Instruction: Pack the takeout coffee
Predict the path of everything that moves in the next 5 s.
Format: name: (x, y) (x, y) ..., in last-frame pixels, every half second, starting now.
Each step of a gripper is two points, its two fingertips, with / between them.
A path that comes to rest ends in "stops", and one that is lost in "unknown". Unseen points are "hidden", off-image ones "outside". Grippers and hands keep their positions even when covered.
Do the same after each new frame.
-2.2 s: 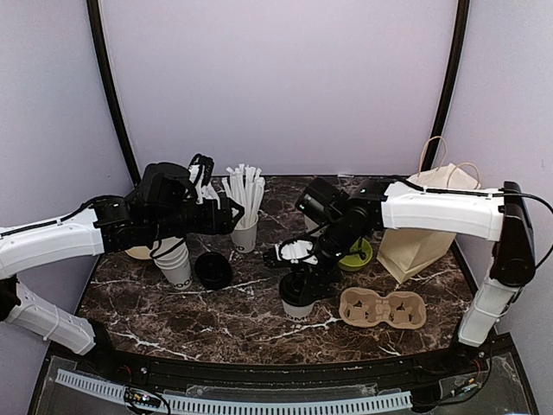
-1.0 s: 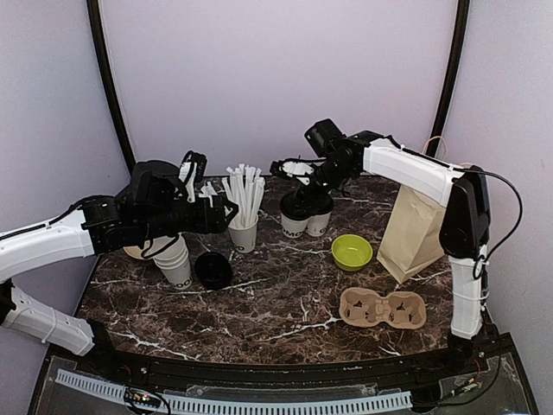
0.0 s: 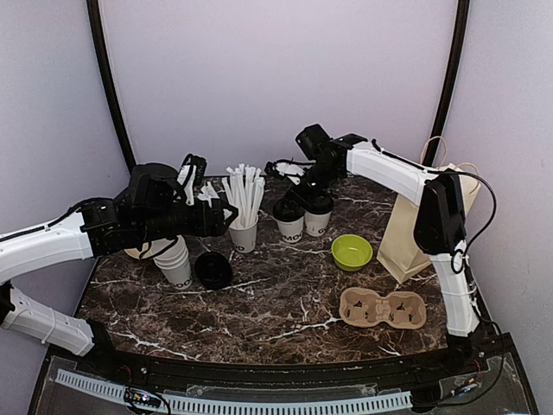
cream paper bag with handles: (426, 222) (426, 222) (426, 222) (426, 222) (426, 222) (426, 222) (426, 222) (431, 221) (413, 182) (371, 213) (330, 249)
robot's left gripper: (210, 210)/(236, 212) (223, 211)/(248, 216) (245, 206)/(265, 215) (271, 216)/(286, 230) (293, 255)/(303, 272) (289, 258)/(300, 275) (289, 260)/(301, 276) (290, 257)/(301, 272) (278, 190)/(294, 206) (200, 149)/(222, 157) (196, 156)/(218, 165)
robot's right gripper: (282, 215)/(294, 196) (297, 178)/(311, 156) (370, 153)/(388, 135) (458, 144)/(480, 136) (464, 173)/(478, 157) (437, 177)/(446, 156) (435, 171)/(437, 163) (444, 152)/(444, 152) (430, 118)/(430, 117) (379, 109)/(379, 109) (315, 161)/(315, 160)

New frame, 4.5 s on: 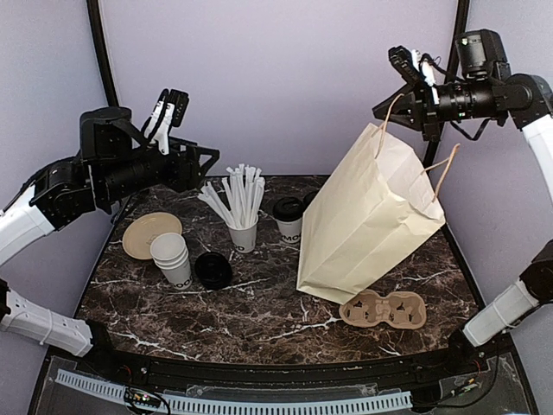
cream paper bag with handles: (368, 215) (327, 252) (295, 264) (262, 261) (246, 259) stops
brown cardboard cup carrier: (383, 309) (383, 309) (383, 309) (383, 309) (383, 309) (383, 309) (383, 309) (383, 309) (383, 308) (383, 304) (387, 273)
robot's left gripper: (197, 147)/(219, 155) (196, 156)/(218, 165) (194, 159)/(216, 167) (196, 165)/(221, 175) (199, 176)/(227, 183) (166, 160)/(193, 162) (167, 168)/(195, 170) (165, 169)/(193, 171) (165, 170)/(193, 173) (166, 170)/(193, 174) (175, 173)/(202, 181)
robot's right gripper: (375, 113)/(375, 112) (313, 163)/(313, 163) (288, 186)/(288, 185) (285, 197)/(289, 169) (344, 189)/(351, 163) (379, 286)/(381, 269) (382, 307)/(383, 290) (379, 312)/(380, 295) (379, 314)/(380, 301) (379, 312)/(380, 302) (387, 281)/(388, 271)

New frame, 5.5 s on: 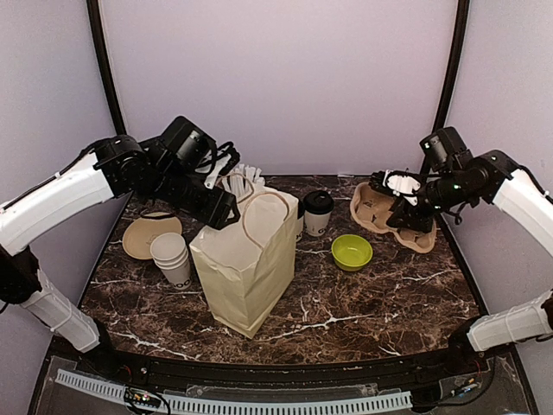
cream paper bag with handles: (246, 259) (253, 251) (283, 262) (299, 266) (306, 260) (307, 260) (307, 260) (305, 256) (301, 242) (315, 273) (325, 293)
brown cardboard cup carrier: (392, 217) (376, 154) (336, 147) (322, 199) hidden hidden hidden hidden (306, 248) (310, 274) hidden
robot's left gripper: (217, 208)/(238, 218) (248, 207)/(248, 207) (278, 212)/(279, 212) (299, 206)/(306, 211) (288, 190)/(299, 200) (264, 175)/(275, 186) (255, 191)/(265, 203) (257, 200)/(266, 213) (269, 208)/(277, 221) (300, 260)/(303, 281) (313, 289)/(314, 311)
robot's right gripper: (389, 222)/(392, 212) (373, 159)/(376, 147) (342, 156)/(340, 141) (329, 180)/(321, 164) (317, 192)/(310, 177) (326, 220)/(321, 201) (339, 175)/(339, 147) (312, 175)/(312, 171) (311, 168)/(311, 167) (325, 216)/(324, 215) (327, 236)/(326, 236)

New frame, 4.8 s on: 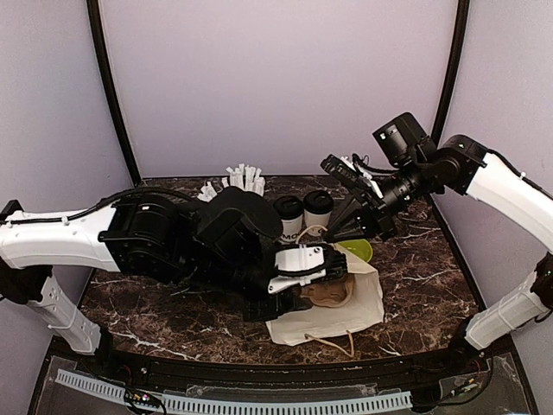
cream paper bag with handles: (325, 294) (318, 280) (309, 266) (308, 293) (307, 327) (307, 326) (309, 313) (304, 294) (285, 275) (272, 262) (270, 258)
brown cardboard cup carrier: (313, 290) hidden (304, 273) (304, 273) hidden hidden hidden hidden hidden hidden hidden
robot's left gripper: (306, 282)/(308, 305) (312, 272)/(314, 298) (228, 164)/(247, 194) (275, 190)/(298, 229) (299, 276)/(304, 340) (300, 382)/outside (316, 392)/(312, 401) (326, 260)/(327, 262) (287, 192)/(287, 192) (270, 188)/(286, 203) (270, 149)/(282, 162)
robot's right gripper: (325, 238)/(325, 238) (318, 216)/(318, 216) (307, 167)/(311, 155) (303, 160)/(309, 150) (359, 196)/(365, 188) (363, 199)/(369, 190) (369, 198)/(374, 189) (386, 172)/(387, 161) (379, 224)/(366, 196) (313, 248)/(305, 219) (263, 246)/(263, 214)

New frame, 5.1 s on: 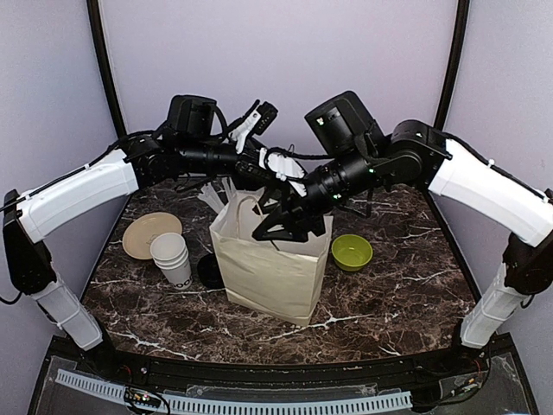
cream paper bag with handles: (270, 258) (285, 242) (287, 218) (289, 229) (290, 251) (289, 257) (297, 273) (304, 323) (308, 312) (276, 283) (269, 278)
robot's left gripper: (278, 159)/(288, 173) (286, 165)/(286, 165) (286, 127)/(286, 128) (286, 125)/(286, 125) (266, 161)/(282, 174) (264, 147)/(278, 163) (303, 185)/(303, 186) (318, 299)/(318, 300) (319, 253)/(320, 254) (277, 184)/(278, 185) (264, 184)/(277, 204)
robot's right gripper: (255, 236)/(256, 212) (280, 204)/(280, 203) (312, 158)/(312, 157) (318, 171)/(318, 171) (326, 226)/(320, 192) (343, 194)/(341, 163) (372, 174)/(379, 152) (373, 170)/(381, 151) (359, 168)/(368, 154) (333, 194)/(346, 181) (317, 192)/(330, 175)

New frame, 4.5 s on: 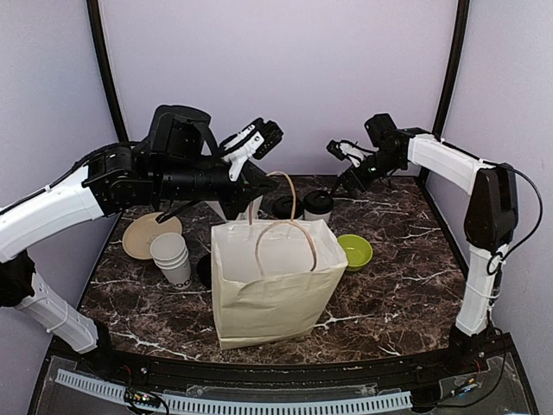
white coffee cup with black lid: (318, 214) (318, 214) (318, 214) (320, 211) (326, 202) (333, 194) (349, 181) (358, 166) (352, 167) (335, 199) (323, 237)
cream paper bag with handles: (273, 281) (268, 278) (264, 275) (260, 273) (260, 273) (260, 273) (260, 273) (274, 255) (285, 242) (287, 241) (292, 254)
robot's left gripper: (276, 186)/(277, 187) (263, 184)/(277, 205) (254, 183)/(273, 209) (249, 183)/(268, 209) (249, 185)/(268, 212) (246, 182)/(266, 211) (257, 176)/(269, 196) (285, 170)/(285, 171) (289, 164)/(289, 165) (294, 173)/(295, 174) (293, 171)/(307, 187)
robot's right gripper: (332, 194)/(345, 182) (316, 193)/(329, 176) (313, 207)/(325, 187) (311, 205)/(322, 186) (315, 207)/(324, 192) (325, 189)/(335, 173) (360, 173)/(370, 153) (379, 161)/(383, 137) (383, 156)/(381, 130) (354, 203)/(349, 171) (333, 245)/(329, 210)

